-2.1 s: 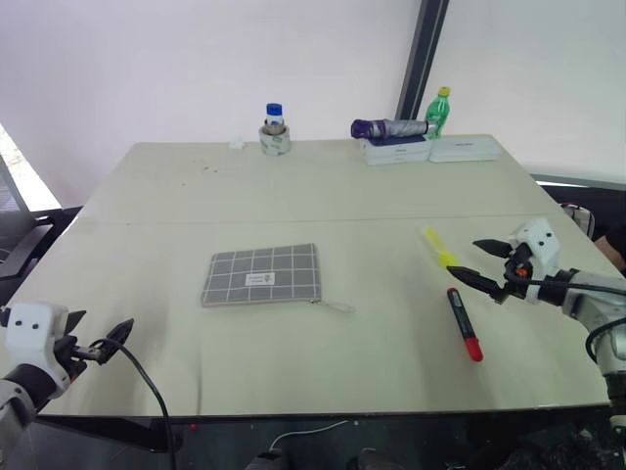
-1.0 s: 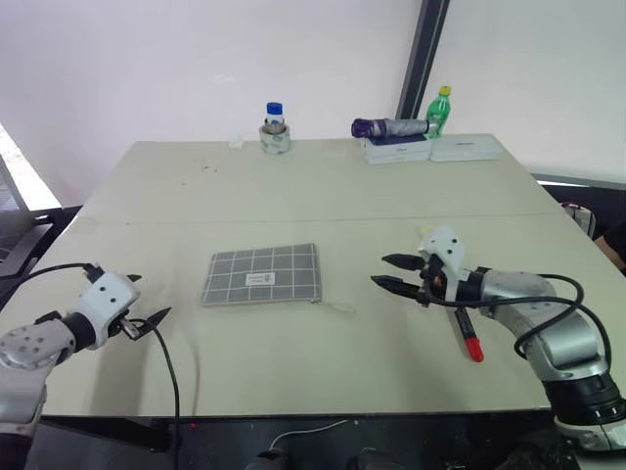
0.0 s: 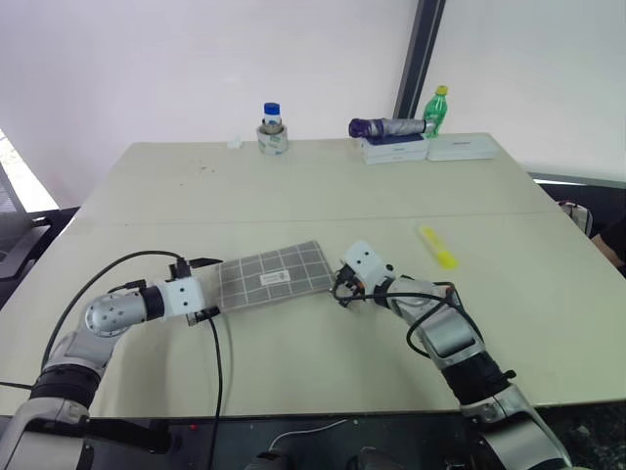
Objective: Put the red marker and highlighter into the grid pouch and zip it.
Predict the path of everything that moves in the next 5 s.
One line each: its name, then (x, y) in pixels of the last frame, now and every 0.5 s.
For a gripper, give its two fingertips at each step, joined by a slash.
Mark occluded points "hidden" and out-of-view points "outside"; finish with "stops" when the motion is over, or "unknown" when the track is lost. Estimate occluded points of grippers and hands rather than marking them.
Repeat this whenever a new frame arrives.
grey grid pouch: (274, 276) (277, 272) (280, 266) (282, 259) (287, 258) (292, 257) (293, 244) (251, 239) (252, 229) (270, 243) (310, 262)
left gripper: (223, 261)/(232, 303) (233, 267)/(240, 294) (242, 270)/(247, 283) (248, 273)/(254, 275) (254, 274)/(259, 276) (259, 274)/(264, 276) (280, 273)/(285, 275) (288, 270)/(293, 274) (288, 271)/(292, 274) (279, 274)/(284, 277) (280, 274)/(285, 276)
right gripper: (332, 275)/(330, 288) (345, 261)/(337, 276) (361, 243)/(347, 261) (370, 234)/(353, 253) (355, 239)/(345, 250) (340, 244)/(336, 248) (303, 255)/(300, 258) (284, 273)/(281, 279) (294, 263)/(292, 269) (308, 261)/(305, 266) (311, 264)/(308, 269)

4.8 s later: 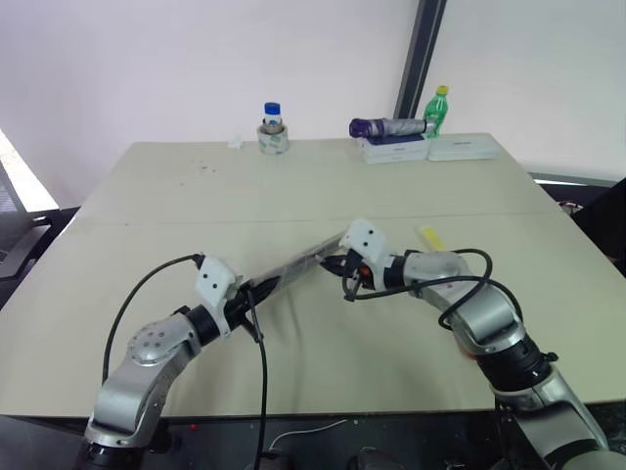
grey grid pouch: (301, 263) (322, 259) (320, 257) (318, 252) (317, 249) (312, 246) (318, 250) (321, 252) (333, 266) (337, 271) (338, 264)
yellow highlighter: (439, 248) (439, 248) (439, 248) (439, 248) (446, 248) (446, 246) (401, 246) (387, 253) (375, 272) (363, 278) (349, 262)
left gripper: (275, 274)/(281, 276) (288, 273)/(292, 275) (287, 273)/(291, 275) (288, 268)/(292, 270) (288, 264)/(292, 266) (284, 262)/(289, 264) (289, 266)/(293, 269) (290, 270)/(294, 273) (307, 286)/(308, 294) (313, 293)/(313, 301) (302, 277)/(307, 281)
right gripper: (321, 258)/(318, 262) (297, 273)/(294, 278) (296, 264)/(286, 299) (427, 231)/(407, 249) (445, 238)/(435, 257) (451, 251)/(444, 258) (411, 247)/(402, 260) (398, 252)/(389, 267) (378, 266)/(371, 282) (375, 265)/(364, 295) (445, 255)/(424, 292)

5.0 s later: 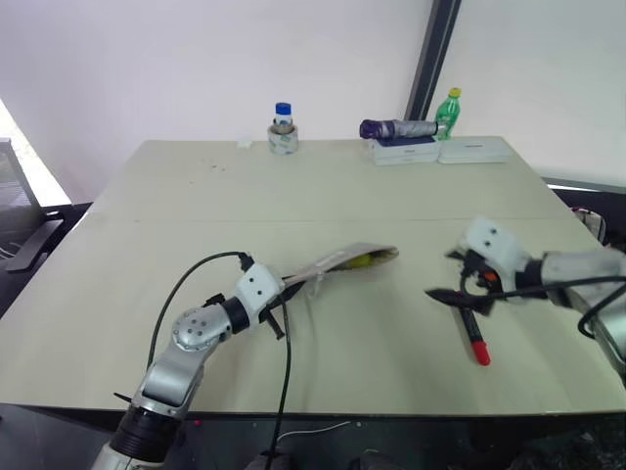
grey grid pouch: (338, 264) (339, 257) (339, 257) (343, 260) (346, 264) (349, 268) (355, 240) (358, 231) (357, 233) (341, 246) (333, 252)
red and black marker: (465, 324) (468, 324) (438, 280) (417, 275) (391, 273) (362, 275) (356, 240) hidden hidden hidden hidden
left gripper: (302, 277)/(307, 281) (302, 269)/(307, 273) (302, 271)/(307, 274) (306, 274)/(310, 280) (311, 279)/(315, 287) (318, 282)/(321, 290) (321, 256)/(326, 259) (324, 248)/(330, 250) (323, 249)/(329, 251) (305, 260)/(311, 262) (296, 266)/(302, 268)
right gripper: (445, 255)/(424, 292) (486, 324)/(465, 349) (451, 281)/(444, 291) (430, 274)/(425, 283) (400, 270)/(398, 278) (366, 269)/(365, 280) (372, 247)/(362, 280) (358, 247)/(339, 275) (344, 252)/(335, 261) (386, 235)/(382, 239) (413, 226)/(409, 230)

